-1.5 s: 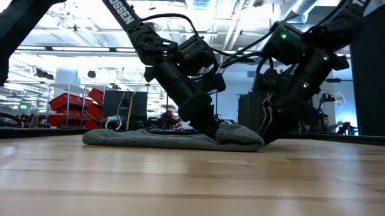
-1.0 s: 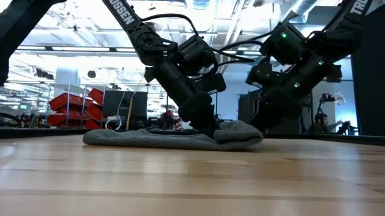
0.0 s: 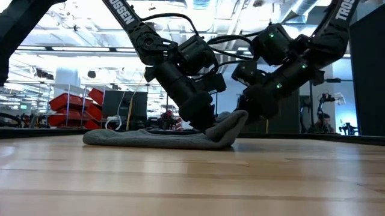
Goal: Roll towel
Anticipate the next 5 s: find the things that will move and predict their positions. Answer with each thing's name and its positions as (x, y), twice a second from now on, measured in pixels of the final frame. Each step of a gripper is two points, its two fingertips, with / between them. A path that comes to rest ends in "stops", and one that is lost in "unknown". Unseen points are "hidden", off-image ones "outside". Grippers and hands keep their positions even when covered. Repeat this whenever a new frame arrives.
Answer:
gray towel: (172, 136) (168, 135) (164, 135) stops
left gripper: (219, 140)/(222, 139) (204, 140)/(208, 138) (189, 139)/(193, 137) (219, 100)/(225, 94) (227, 116)/(232, 112) (204, 133)/(209, 131) (202, 137)/(206, 134) stops
right gripper: (235, 126)/(231, 122) (229, 130)/(226, 127) (223, 135)/(221, 132) (223, 135)/(221, 132) (223, 135)/(221, 132) (223, 135)/(220, 132) (222, 135)/(220, 132) (220, 134)/(217, 130) (214, 130)/(212, 127) (208, 126)/(206, 123) (212, 118)/(211, 115)

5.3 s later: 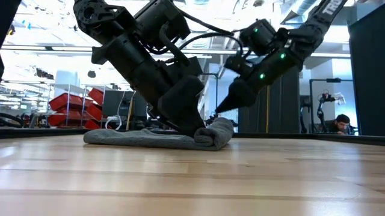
left gripper: (200, 139)/(205, 136) (202, 135)/(206, 133) (203, 131)/(208, 129) (201, 134)/(206, 132) stops
right gripper: (217, 113)/(215, 110) (216, 115)/(214, 112) (215, 116)/(213, 113) (211, 125)/(209, 121) (208, 134)/(205, 130) (206, 132)/(204, 129) (206, 133)/(204, 129) (208, 136)/(205, 131) (210, 134)/(206, 128) (208, 135)/(205, 130) (205, 136)/(203, 132)

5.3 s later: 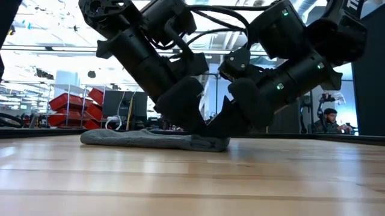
gray towel: (159, 139) (159, 139) (160, 139) (160, 139) (161, 139) (166, 139) stops
left gripper: (200, 134)/(206, 133) (206, 118)/(209, 115) (193, 131)/(205, 126) (179, 128)/(215, 114) (167, 128)/(224, 107) (175, 135)/(227, 127) (174, 130)/(226, 126) (182, 128)/(230, 126) (172, 124)/(226, 118) (211, 114)/(221, 110) (210, 119)/(213, 117)

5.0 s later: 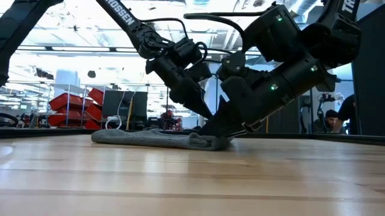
gray towel: (167, 138) (167, 138) (168, 138) (168, 138) (167, 138) (168, 138) (170, 137) (172, 136) (175, 137) stops
left gripper: (210, 119)/(213, 117) (216, 125)/(219, 123) (222, 130)/(226, 128) (225, 128)/(228, 126) (221, 116)/(224, 114) (221, 116)/(224, 113) (222, 133)/(227, 130) (225, 134)/(228, 131) (229, 137)/(228, 130) (226, 140)/(226, 129) (220, 140)/(224, 128)
right gripper: (199, 136)/(197, 132) (199, 136)/(197, 132) (199, 136)/(197, 132) (199, 135)/(197, 132) (200, 135)/(198, 132) (202, 135)/(200, 132) (213, 120)/(211, 116) (230, 102)/(227, 99) (241, 113)/(238, 108) (250, 121)/(239, 115) (247, 122)/(233, 115)

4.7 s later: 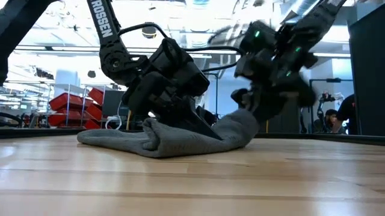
gray towel: (176, 137) (179, 137) (180, 137) (182, 136) (187, 136) (192, 136) (193, 136) (194, 136) stops
right gripper: (253, 124)/(236, 118) (244, 120)/(230, 114) (247, 122)/(230, 111) (250, 124)/(229, 109) (254, 127)/(229, 114) (258, 128)/(231, 119) (259, 128)/(232, 118) (260, 131)/(232, 122) (264, 132)/(242, 125) (266, 132)/(246, 126) (267, 132)/(246, 127)

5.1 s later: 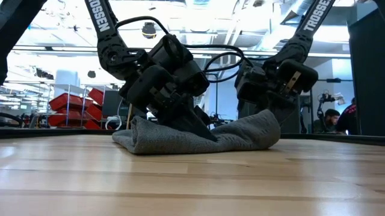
right gripper: (267, 132)/(247, 127) (286, 143)/(269, 139) (269, 115)/(248, 103) (259, 121)/(235, 110) (258, 126)/(235, 117) (261, 128)/(239, 120) (261, 128)/(237, 119) (262, 120)/(240, 112) (249, 90)/(241, 89) (252, 115)/(241, 113) (253, 118)/(242, 115)

